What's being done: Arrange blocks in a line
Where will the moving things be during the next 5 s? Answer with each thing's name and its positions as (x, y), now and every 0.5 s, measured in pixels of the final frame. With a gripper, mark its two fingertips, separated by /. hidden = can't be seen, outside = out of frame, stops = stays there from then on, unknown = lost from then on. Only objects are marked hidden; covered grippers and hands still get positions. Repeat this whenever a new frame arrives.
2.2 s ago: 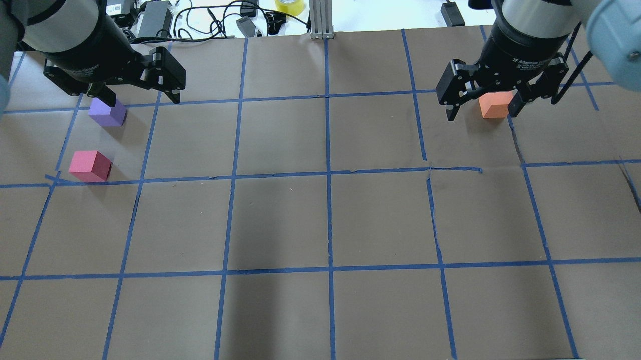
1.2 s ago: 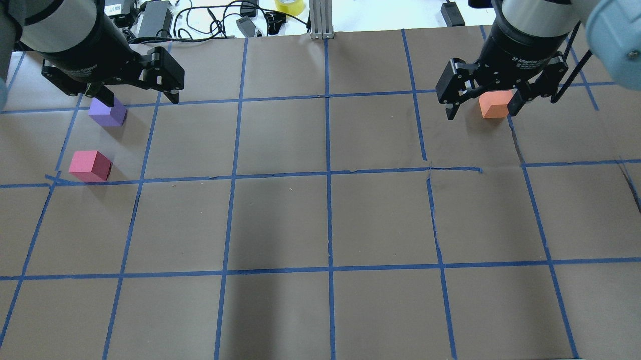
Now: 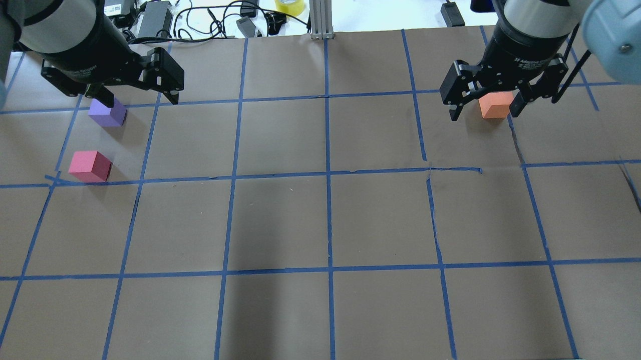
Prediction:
robot's right gripper: (455, 116)/(511, 112) (454, 115)/(509, 113) (454, 111)/(509, 109) (454, 111)/(509, 108) (453, 107)/(508, 104) (452, 102)/(506, 98) (461, 91)/(514, 88) (481, 60)/(527, 57) (492, 59)/(530, 57) (488, 77)/(523, 76) (483, 92)/(513, 92)

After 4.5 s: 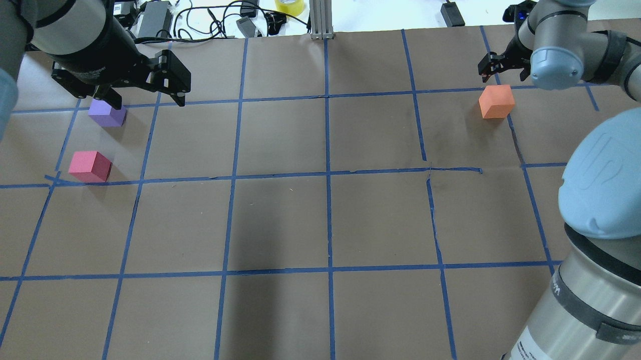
orange block: (497, 101) (497, 101) (495, 97) (465, 80) (385, 97) (325, 113) (313, 123) (306, 127) stops
robot's left gripper: (123, 104)/(181, 101) (122, 104)/(180, 100) (121, 104)/(179, 100) (119, 103)/(177, 99) (117, 101)/(176, 97) (112, 94)/(171, 92) (122, 110)/(178, 109) (136, 126)/(188, 125) (162, 120)/(201, 119) (199, 118)/(237, 108) (222, 120)/(259, 117)
robot's right gripper: (487, 78)/(522, 77) (483, 94)/(512, 94) (485, 92)/(505, 92) (431, 73)/(452, 73) (349, 90)/(369, 91) (315, 111)/(335, 111) (305, 120)/(324, 121) (295, 122)/(318, 123) (292, 105)/(328, 106) (345, 75)/(386, 75) (396, 80)/(444, 80)

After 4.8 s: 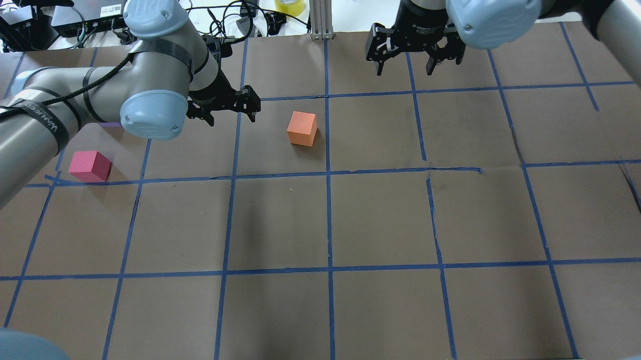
orange block: (302, 128) (302, 128) (302, 128) (302, 128) (302, 128) (302, 128) (273, 123) (217, 114) (160, 104) (138, 108) (108, 115)
robot's left gripper: (215, 122)/(252, 117) (239, 112)/(275, 111) (258, 114)/(292, 114) (278, 107)/(312, 109) (285, 115)/(317, 118) (290, 124)/(317, 127) (285, 119)/(303, 121) (220, 100)/(239, 100) (127, 106)/(147, 107) (71, 116)/(91, 117) (78, 115)/(96, 117)
robot's right gripper: (382, 72)/(428, 72) (412, 88)/(463, 87) (417, 101)/(472, 100) (428, 102)/(483, 99) (434, 97)/(490, 95) (434, 99)/(491, 96) (433, 100)/(489, 97) (433, 100)/(489, 97) stops

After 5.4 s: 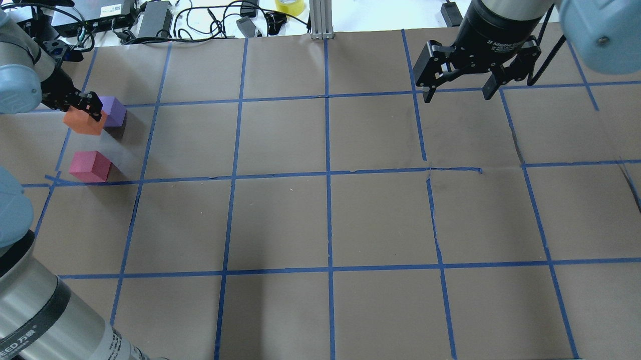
orange block: (85, 119) (87, 123) (88, 128) (91, 133) (96, 139) stops
robot's left gripper: (80, 116)/(99, 118) (82, 122)/(100, 123) (82, 126)/(100, 125) (88, 133)/(106, 133) (92, 138)/(109, 138) (93, 141)/(110, 141) (96, 144)/(113, 145) (88, 141)/(117, 142) (81, 121)/(112, 124) (65, 95)/(100, 101) (67, 90)/(110, 91)
robot's right gripper: (428, 97)/(483, 95) (429, 98)/(484, 95) (431, 96)/(487, 94) (431, 96)/(489, 93) (435, 95)/(493, 93) (434, 99)/(491, 97) (435, 96)/(493, 94) (438, 97)/(495, 95) (449, 92)/(507, 92) (464, 87)/(522, 90) (463, 89)/(519, 91)

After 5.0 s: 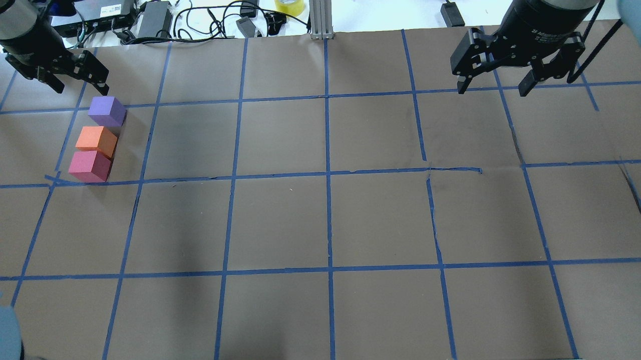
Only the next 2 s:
robot's left gripper: (65, 90)/(106, 92) (130, 89)/(180, 86) (165, 90)/(220, 90) (165, 100)/(220, 101) (156, 98)/(211, 97)

